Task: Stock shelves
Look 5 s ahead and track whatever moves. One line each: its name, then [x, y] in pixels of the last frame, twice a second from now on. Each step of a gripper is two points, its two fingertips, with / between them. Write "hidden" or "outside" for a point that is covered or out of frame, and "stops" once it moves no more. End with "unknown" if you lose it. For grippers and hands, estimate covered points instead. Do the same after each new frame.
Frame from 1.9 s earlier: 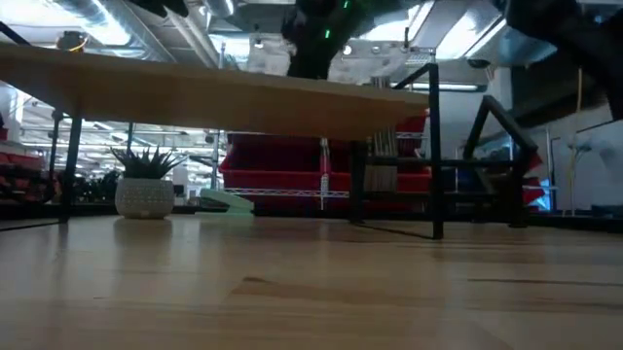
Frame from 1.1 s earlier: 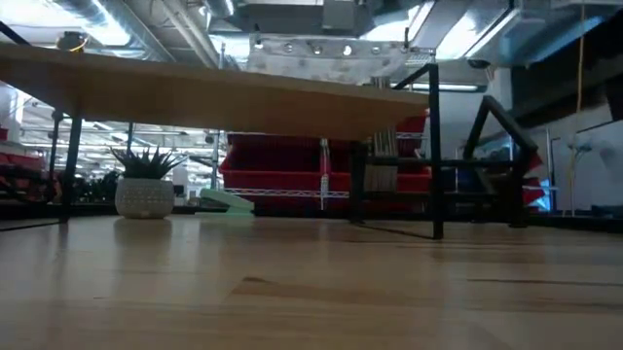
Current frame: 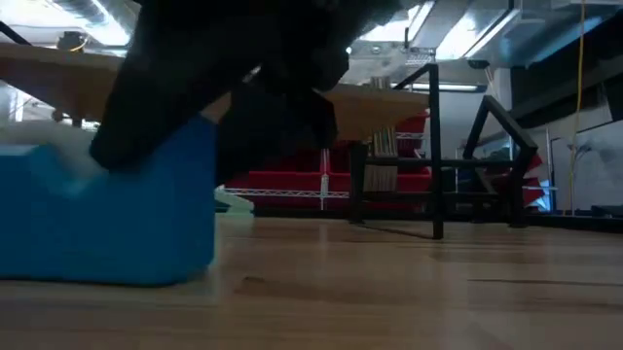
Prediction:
mint green stapler: [226, 203] [226, 203] [226, 203] [226, 203] [226, 203] [226, 204] [226, 205] [229, 204] [229, 204] [230, 198] [233, 189]
left gripper: outside outside [259, 25]/[277, 15] [238, 107]/[256, 108] [221, 165]/[239, 171] [211, 187]/[229, 189] [211, 196]/[227, 196] [223, 195]/[236, 196] [219, 205]/[232, 207] [221, 201]/[233, 204] [225, 190]/[236, 193]
right gripper: [99, 163]/[200, 183] [119, 35]/[179, 82] [340, 71]/[362, 47] [356, 140]/[371, 126] [360, 190]/[371, 181] [345, 208]/[357, 198] [331, 214]/[345, 204] [328, 211]/[342, 202] [319, 204]/[333, 196] [332, 198]/[345, 189] [355, 190]/[366, 179]

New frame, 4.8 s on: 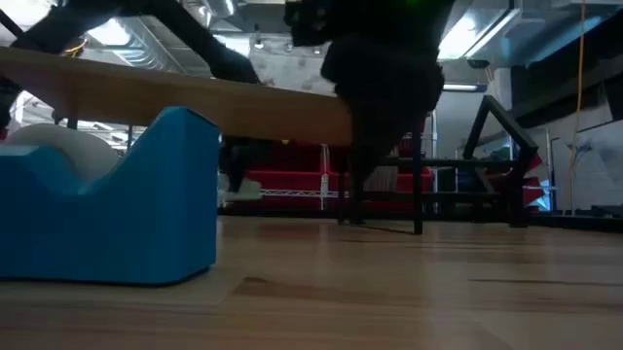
mint green stapler: [233, 189] hidden hidden hidden [290, 153] [276, 144] [278, 177] [284, 221] stops
left gripper: [225, 190]/[236, 193] outside outside outside [292, 162]/[280, 156] [273, 158]/[263, 151] [280, 102]/[267, 94] [295, 34]/[277, 25] [240, 62]/[242, 57] [185, 89]/[206, 89] [180, 147]/[206, 149]
right gripper: [355, 190]/[366, 179] outside outside outside outside outside outside outside outside [319, 15]/[336, 6] [389, 48]/[374, 23]

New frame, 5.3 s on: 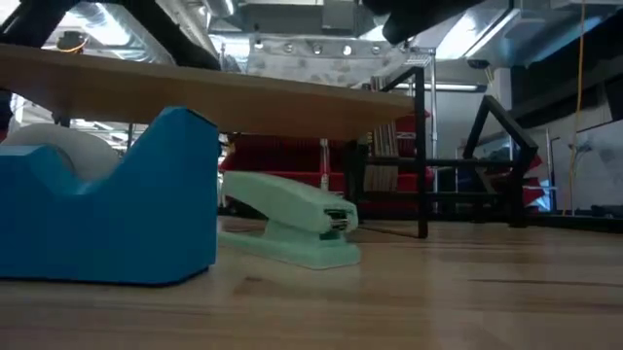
left gripper: [165, 170]/[195, 175] [151, 179]/[183, 185] [146, 185]/[177, 191] [146, 185]/[177, 191] [150, 189]/[180, 193] [163, 195]/[192, 199] [173, 199]/[200, 202] [152, 196]/[181, 200] [148, 196]/[177, 200] [148, 196]/[177, 200] [169, 171]/[195, 173]
right gripper: [390, 44]/[371, 13] [397, 33]/[382, 10] [405, 25]/[376, 14] stops

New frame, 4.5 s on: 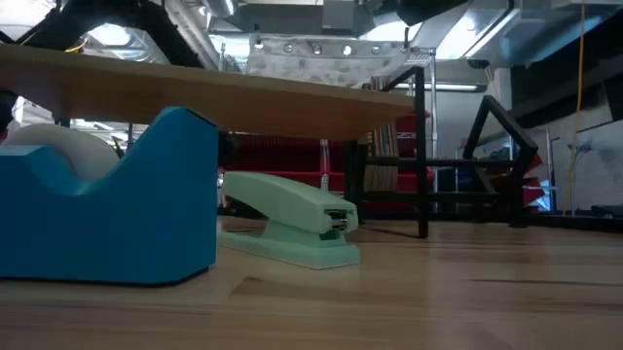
wooden shelf with black legs: [203, 120] [203, 120] [203, 120] [203, 120] [203, 120] [203, 120] [203, 113] [208, 118] [214, 127] [221, 136] [221, 144]
left gripper: [148, 196]/[177, 200] [169, 171]/[195, 173] [190, 146]/[213, 146] outside outside outside outside outside outside outside outside
right gripper: [409, 26]/[375, 15] [407, 24]/[375, 14] [405, 21]/[375, 14] outside outside [238, 78]/[248, 109] [227, 67]/[230, 101] [225, 76]/[227, 112] [226, 91]/[228, 127] [228, 106]/[230, 143] [224, 119]/[226, 152]

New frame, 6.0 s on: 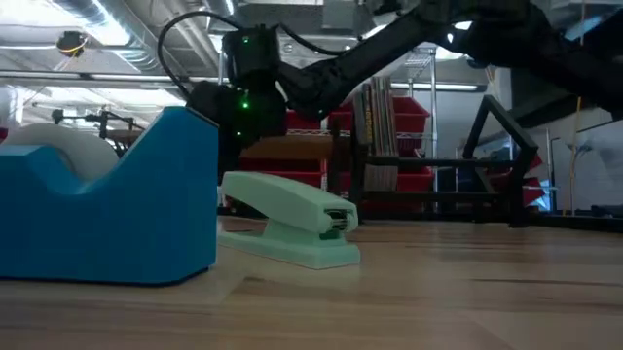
left gripper: outside outside outside outside outside [26, 181]/[63, 175] [37, 160]/[63, 153] [48, 140]/[63, 131] [58, 117]/[64, 107] [63, 83]/[71, 77] [60, 63]/[69, 59]
right gripper: [214, 144]/[216, 167] [203, 123]/[212, 143] [192, 112]/[209, 129] [181, 137]/[205, 150] [170, 163]/[202, 172] [159, 184]/[199, 189] [153, 187]/[194, 193] [146, 191]/[189, 196] [142, 195]/[186, 199] [148, 197]/[188, 201] [148, 197]/[187, 201]

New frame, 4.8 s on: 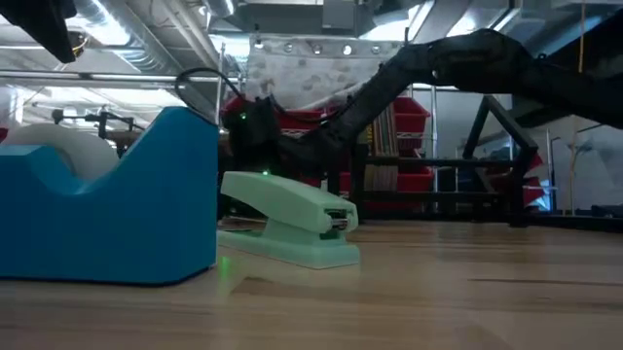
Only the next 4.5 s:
left gripper: [66, 63]/[75, 59] [49, 72]/[60, 66] [33, 117]/[52, 110] [45, 180]/[75, 176] [81, 205]/[118, 201] [98, 209]/[137, 206] [99, 209]/[138, 206] [77, 212]/[116, 208] [34, 215]/[73, 211] [15, 216]/[54, 212]
right gripper: [151, 198]/[190, 202] [148, 197]/[187, 201] [149, 198]/[188, 202] [141, 198]/[178, 202] [133, 198]/[167, 202] [131, 198]/[165, 202] [131, 197]/[165, 201] [133, 195]/[168, 199] [144, 191]/[180, 196] [170, 192]/[204, 197]

